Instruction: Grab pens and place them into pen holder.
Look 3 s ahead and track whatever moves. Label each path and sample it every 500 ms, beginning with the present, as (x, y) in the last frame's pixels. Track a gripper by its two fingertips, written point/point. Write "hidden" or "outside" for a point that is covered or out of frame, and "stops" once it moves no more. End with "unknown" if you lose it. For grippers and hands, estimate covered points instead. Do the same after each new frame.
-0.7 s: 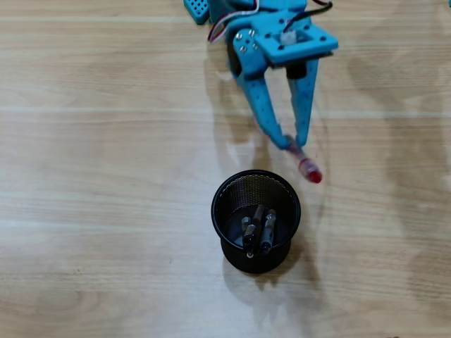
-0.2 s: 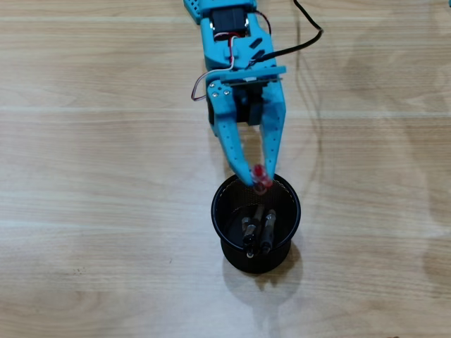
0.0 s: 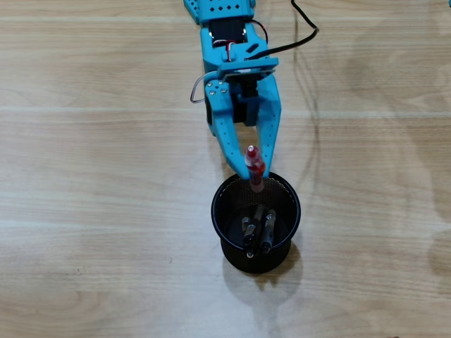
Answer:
red pen: (255, 169) (239, 209) (228, 209) stops
blue gripper: (246, 177)/(265, 175) (230, 181)/(263, 175) (233, 159)/(260, 157) (235, 98)/(248, 97) (235, 67)/(237, 65) (231, 77)/(232, 74) (230, 80)/(230, 77)

